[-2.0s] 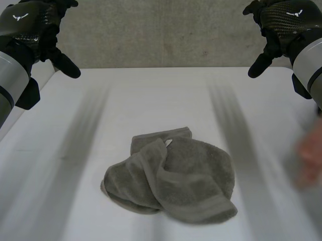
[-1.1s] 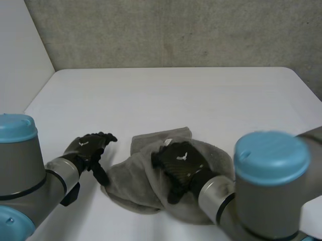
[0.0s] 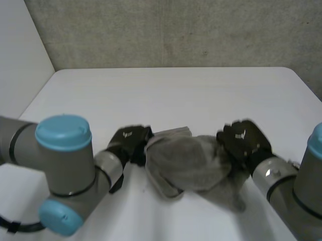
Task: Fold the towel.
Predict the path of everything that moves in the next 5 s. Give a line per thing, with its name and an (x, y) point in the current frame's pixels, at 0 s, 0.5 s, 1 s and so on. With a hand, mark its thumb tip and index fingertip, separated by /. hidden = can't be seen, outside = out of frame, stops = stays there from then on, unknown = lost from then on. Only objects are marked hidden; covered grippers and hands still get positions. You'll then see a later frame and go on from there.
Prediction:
grey towel: (195, 168) (190, 161) (185, 155) (184, 156) (185, 161) (185, 161) (202, 153) (205, 154) (205, 155) (207, 152) (212, 149)
left robot hand: (144, 163)/(152, 137) (142, 158)/(157, 123) (140, 154)/(162, 109) (139, 175)/(156, 123) (153, 191)/(164, 140) (164, 191)/(169, 140) (162, 175)/(164, 127) (144, 186)/(155, 144) (144, 180)/(156, 147) (144, 155)/(155, 125) (137, 118)/(143, 100)
right robot hand: (231, 163)/(219, 140) (239, 164)/(221, 129) (246, 165)/(224, 118) (231, 155)/(212, 114) (220, 173)/(204, 149) (221, 163)/(209, 149) (248, 132)/(239, 119) (259, 136)/(250, 124) (261, 141)/(253, 130) (262, 143)/(254, 131) (265, 136)/(257, 124)

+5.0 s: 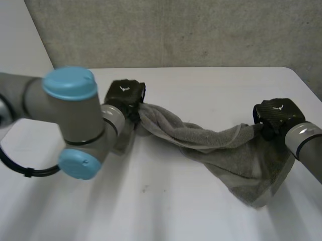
grey towel: (212, 149) (196, 168) (177, 55) (175, 110) (176, 149) (176, 149) (174, 147) (172, 144) (177, 151) (179, 148) (180, 148)
left robot hand: (137, 118)/(143, 100) (103, 173)/(114, 148) (102, 61)/(102, 30) (104, 129)/(109, 105) (104, 175)/(112, 154) (103, 173)/(110, 153) (100, 168)/(106, 150) (104, 158)/(108, 137) (105, 164)/(112, 140) (112, 156)/(124, 114) (127, 193)/(138, 156)
right robot hand: (265, 136)/(257, 124) (278, 145)/(259, 130) (276, 61)/(264, 39) (261, 140)/(245, 115) (253, 170)/(234, 143) (238, 168)/(220, 146) (234, 161)/(220, 153) (259, 132)/(245, 123) (253, 159)/(241, 149) (247, 157)/(235, 141) (248, 162)/(235, 146)

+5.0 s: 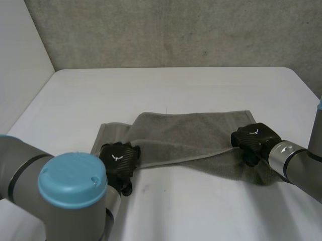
grey towel: (180, 148) (180, 150) (183, 144) (182, 144) (182, 144) (181, 144) (171, 98) (179, 128) (176, 126) stops
left robot hand: (127, 193)/(138, 156) (128, 202)/(138, 172) (102, 168)/(103, 143) (97, 162)/(100, 139) (92, 156)/(97, 135) (86, 150)/(92, 128) (37, 74)/(49, 62) (85, 99)/(92, 88) (80, 116)/(86, 106) (74, 133)/(80, 124) (72, 133)/(78, 123)
right robot hand: (248, 162)/(235, 146) (249, 165)/(235, 149) (247, 166)/(235, 154) (247, 166)/(235, 155) (247, 167)/(235, 156) (249, 165)/(236, 154) (310, 64)/(297, 55) (276, 100)/(265, 89) (265, 132)/(254, 121) (254, 164)/(243, 153) (255, 164)/(246, 153)

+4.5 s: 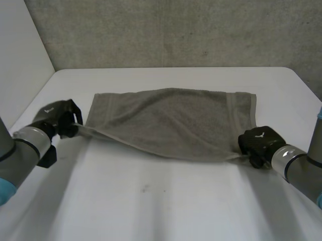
grey towel: (174, 124) (174, 124) (175, 125) (175, 126) (176, 126) (175, 123) (180, 130) (191, 150) (191, 140) (191, 137) (191, 137)
left robot hand: (74, 133)/(80, 124) (72, 133)/(78, 123) (70, 132)/(76, 123) (67, 132)/(73, 123) (69, 133)/(75, 124) (69, 135)/(75, 126) (77, 152)/(84, 143) (76, 168)/(86, 159) (94, 129)/(100, 118) (105, 112)/(107, 79) (101, 131)/(103, 89)
right robot hand: (254, 164)/(243, 153) (255, 164)/(246, 153) (255, 164)/(248, 153) (256, 164)/(251, 153) (257, 167)/(251, 155) (261, 158)/(254, 148) (292, 152)/(280, 143) (320, 163)/(309, 155) (288, 127)/(280, 118) (279, 115)/(270, 83) (284, 139)/(272, 108)

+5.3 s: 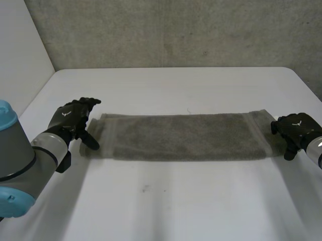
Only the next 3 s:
grey towel: (191, 137) (203, 138) (214, 140) (202, 142) (187, 144) (180, 144) (172, 144)
left robot hand: (97, 148)/(100, 102) (94, 147)/(97, 101) (92, 146)/(94, 100) (93, 146)/(95, 100) (98, 147)/(100, 100) (101, 142)/(105, 92) (102, 137)/(105, 84)
right robot hand: (288, 158)/(274, 133) (269, 130)/(255, 108) (249, 103)/(236, 83) (228, 121)/(212, 89) (225, 157)/(208, 118) (214, 151)/(201, 124) (189, 132)/(179, 113)

